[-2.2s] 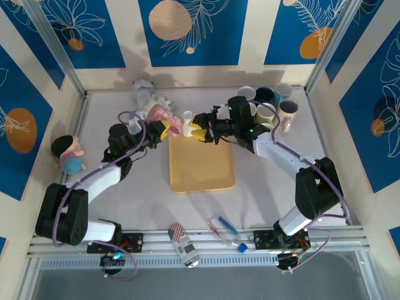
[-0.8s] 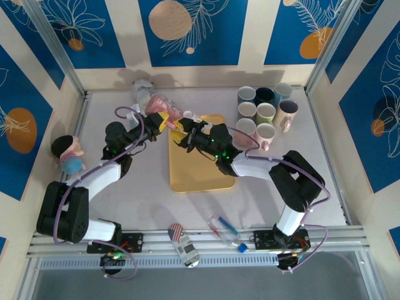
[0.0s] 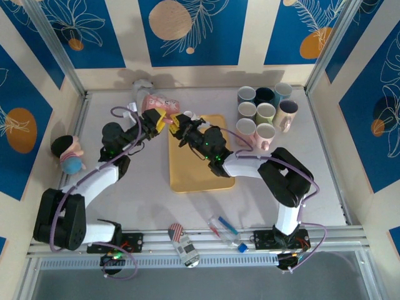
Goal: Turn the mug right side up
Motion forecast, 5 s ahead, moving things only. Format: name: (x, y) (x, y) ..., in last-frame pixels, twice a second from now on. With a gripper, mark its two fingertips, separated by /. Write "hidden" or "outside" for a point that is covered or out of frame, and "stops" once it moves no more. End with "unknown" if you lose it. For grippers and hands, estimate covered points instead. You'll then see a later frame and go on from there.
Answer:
pink patterned mug: (161, 107) (171, 117) (189, 128) (206, 123) (222, 115) (255, 113) (283, 119) (292, 124) (291, 125) (289, 127) (288, 129)
robot's left gripper: (166, 116)/(165, 111) (165, 128)/(167, 120) (165, 129)/(169, 122) (165, 132)/(170, 129) (165, 134)/(171, 134) (169, 133)/(175, 135) (177, 133)/(181, 136) (178, 134)/(182, 138) (179, 136)/(183, 139) stops
robot's right gripper: (172, 115)/(171, 119) (177, 118)/(176, 121) (184, 117)/(185, 118) (187, 125)/(188, 125) (212, 129)/(213, 128) (243, 124)/(244, 123) (276, 125)/(277, 125) (279, 128)/(280, 128) (280, 127)/(281, 127) (276, 129)/(277, 129) (275, 132)/(276, 132)

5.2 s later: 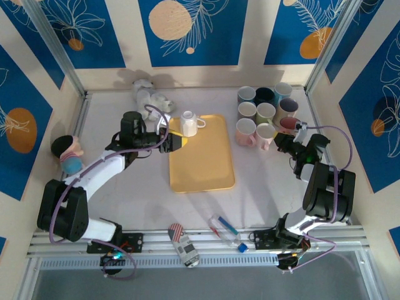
robot's left gripper: (184, 137)/(188, 140) (184, 138)/(188, 142) (182, 137)/(187, 141) (180, 137)/(185, 141) (178, 138)/(185, 142) (170, 138)/(179, 139) (167, 141)/(176, 138) (160, 138)/(169, 135) stops
robot's right gripper: (276, 132)/(277, 132) (278, 132)/(279, 132) (278, 130)/(282, 132) (277, 134)/(281, 137) (275, 137)/(280, 139) (267, 134)/(273, 136) (218, 131)/(223, 126) (200, 123)/(204, 116) (200, 125)/(201, 118) (198, 124)/(199, 116) (197, 126)/(197, 123)

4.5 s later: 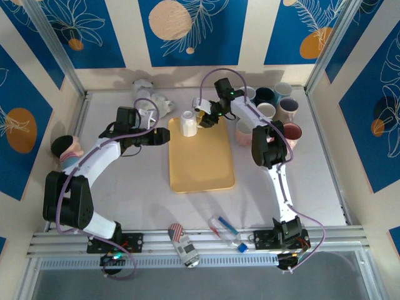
white mug: (190, 124) (188, 125) (184, 120) (181, 113) (178, 106) (174, 102) (171, 101) (166, 102) (168, 104) (170, 111) (163, 120)
robot's left gripper: (162, 136)/(171, 136) (161, 137)/(170, 136) (161, 135)/(169, 133) (166, 133)/(169, 126) (169, 128)/(168, 119) (170, 123)/(168, 115) (170, 119)/(168, 113) (169, 116)/(168, 113) (170, 116)/(169, 114) (170, 122)/(171, 120) (150, 134)/(152, 133)
robot's right gripper: (198, 124)/(199, 116) (197, 126)/(197, 123) (194, 125)/(195, 123) (187, 110)/(189, 110) (182, 112)/(183, 113) (178, 108)/(179, 110) (174, 109)/(174, 111) (169, 111)/(170, 113) (173, 106)/(178, 116) (205, 117)/(214, 123) (225, 127)/(236, 130)

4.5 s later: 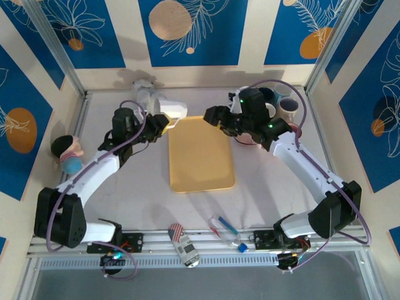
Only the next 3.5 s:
white mug: (170, 111) (163, 120) (157, 129) (150, 139) stops
robot's left gripper: (170, 122)/(171, 120) (150, 134)/(153, 133) (142, 138)/(145, 138) (143, 149)/(146, 150) (144, 151)/(148, 151) (131, 134)/(153, 138) (94, 128)/(118, 124) (100, 147)/(121, 142)
robot's right gripper: (204, 117)/(213, 123) (225, 127)/(236, 130) (226, 129)/(237, 132) (222, 133)/(234, 136) (220, 133)/(232, 135) (220, 128)/(240, 132) (251, 122)/(272, 123) (258, 125)/(279, 125)

